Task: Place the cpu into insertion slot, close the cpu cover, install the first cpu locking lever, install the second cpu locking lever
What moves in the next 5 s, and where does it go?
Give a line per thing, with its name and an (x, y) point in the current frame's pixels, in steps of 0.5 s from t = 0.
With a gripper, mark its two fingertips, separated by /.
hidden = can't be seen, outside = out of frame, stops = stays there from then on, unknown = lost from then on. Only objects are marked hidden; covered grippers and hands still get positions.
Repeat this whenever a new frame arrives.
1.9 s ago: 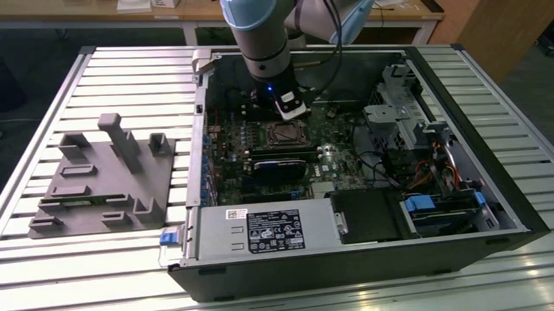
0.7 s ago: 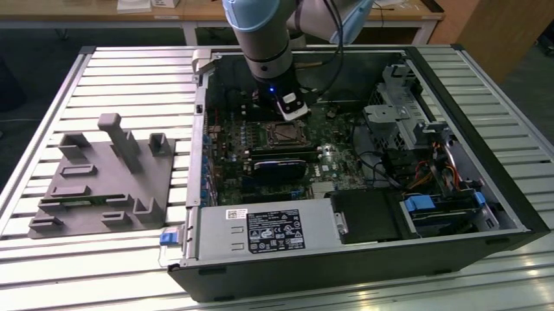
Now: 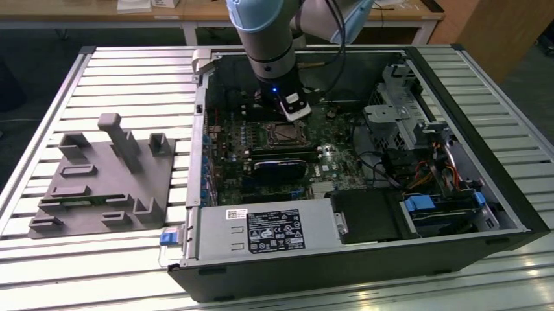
gripper: (290, 121)/(290, 121) (290, 120)/(290, 120) (291, 119)/(290, 119) (291, 115)/(291, 115) (291, 115)/(291, 115) (290, 117)/(290, 117) (291, 121)/(290, 121) (290, 125)/(290, 125) (290, 128)/(290, 128) (290, 131)/(290, 131) (291, 134)/(290, 134)

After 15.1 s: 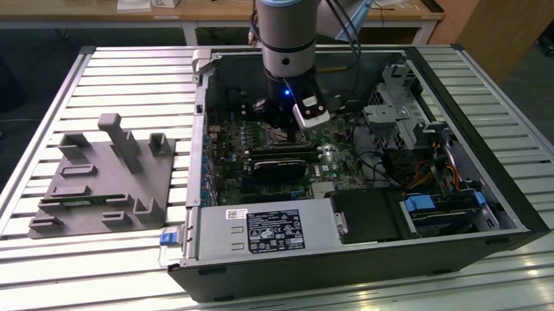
metal CPU locking lever: (278, 130) (276, 132) (275, 132) (273, 133) (272, 133) (271, 133) (270, 134) stops
gripper: (292, 143)/(292, 143) (289, 143)/(289, 143) (285, 145)/(285, 145) (283, 145)/(282, 145) (281, 144)/(281, 144) (279, 145)/(279, 145) (277, 147)/(277, 147) (276, 148)/(276, 148) (274, 148)/(274, 148) stops

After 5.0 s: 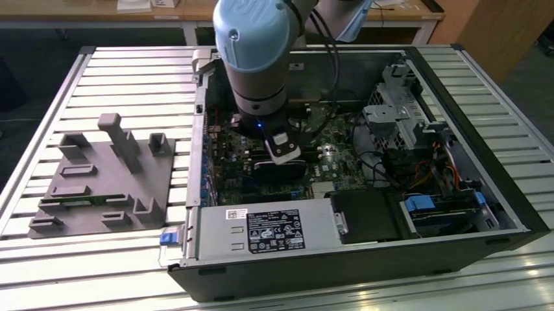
gripper: (270, 147)/(269, 147) (268, 147)/(268, 147) (267, 147)/(267, 147) (267, 148)/(267, 148) (267, 147)/(267, 147) (267, 143)/(267, 143) (269, 143)/(269, 143) (275, 144)/(274, 144) (279, 143)/(279, 143) (281, 141)/(281, 141) (283, 141)/(283, 140)

